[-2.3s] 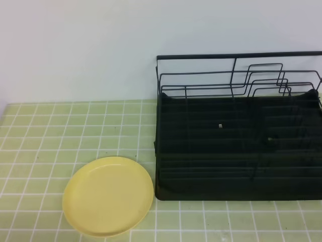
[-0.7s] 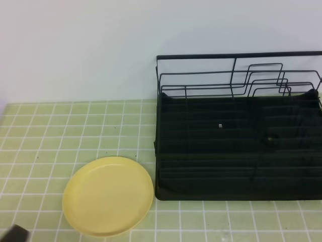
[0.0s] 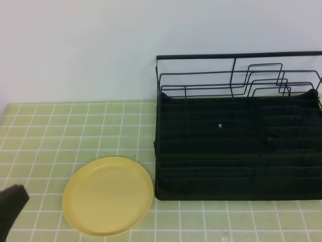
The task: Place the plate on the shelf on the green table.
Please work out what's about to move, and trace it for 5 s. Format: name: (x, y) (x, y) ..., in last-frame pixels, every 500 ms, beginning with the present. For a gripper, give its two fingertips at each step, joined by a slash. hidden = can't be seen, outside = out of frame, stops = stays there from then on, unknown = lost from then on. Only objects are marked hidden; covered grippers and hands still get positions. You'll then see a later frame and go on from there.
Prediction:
yellow plate: (108, 197) (108, 197) (108, 197) (108, 197) (108, 197) (101, 198) (101, 199) (101, 200) (102, 200) (104, 199) (105, 189)
left gripper: (28, 197)/(23, 187) (50, 192)/(50, 180) (54, 166)/(65, 150) (73, 186)/(80, 165) (73, 195)/(80, 179) (58, 181)/(71, 161) (67, 174)/(74, 155) (71, 174)/(76, 157) (70, 184)/(73, 170) (69, 190)/(71, 181) (67, 182)/(69, 176)
right gripper: outside outside (280, 203)/(283, 214) (280, 204)/(283, 216) (280, 205)/(283, 217) (280, 205)/(283, 217) (280, 209)/(284, 223) (280, 212)/(284, 227) stops

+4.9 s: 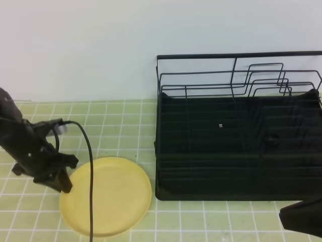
yellow plate: (106, 197) (115, 158) (139, 122) (180, 117) (190, 125) (200, 133) (209, 139) (211, 138) (252, 103) (269, 76) (254, 70)
left gripper: (68, 191)/(70, 186) (73, 150)/(75, 144) (88, 116)/(90, 108) (124, 106)/(126, 98) (133, 111)/(136, 102) (143, 116)/(146, 107) (151, 120)/(155, 111) (155, 122)/(159, 113) (171, 114)/(173, 101) (160, 107)/(161, 90) (127, 106)/(127, 86)
right gripper: (280, 212)/(284, 227) (278, 198)/(282, 213) (274, 169)/(278, 184) (276, 150)/(278, 163) (274, 145)/(277, 158) (272, 139)/(276, 152) (267, 138)/(273, 149) (263, 140)/(269, 148) outside outside (288, 31)/(295, 33)

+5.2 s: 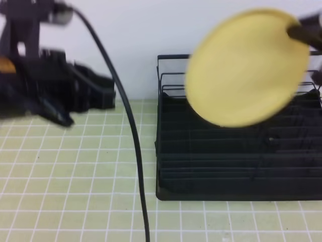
yellow plate: (248, 68) (281, 47) (290, 58) (284, 64) (278, 77) (279, 83) (279, 89) (278, 94) (276, 94) stops
left gripper: (114, 106)/(114, 85) (118, 112)/(118, 88) (119, 112)/(118, 85) (120, 117)/(119, 91) (121, 119)/(120, 92) (122, 119)/(121, 92) (122, 120)/(121, 92) (122, 120)/(122, 93) (118, 130)/(122, 101) (112, 143)/(123, 111) (104, 168)/(117, 134)
right gripper: (288, 31)/(295, 33) outside outside (316, 68)/(319, 64) (306, 78)/(310, 72) (297, 77)/(303, 74) (288, 75)/(297, 77) (280, 77)/(293, 81) outside outside outside

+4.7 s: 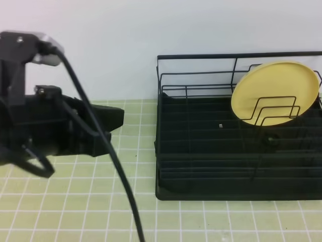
left gripper: (110, 148)/(123, 115) (100, 181)/(113, 147) (93, 207)/(105, 172) (93, 202)/(106, 167) (82, 204)/(93, 165) (31, 237)/(29, 176) (22, 239)/(17, 232) outside outside outside outside

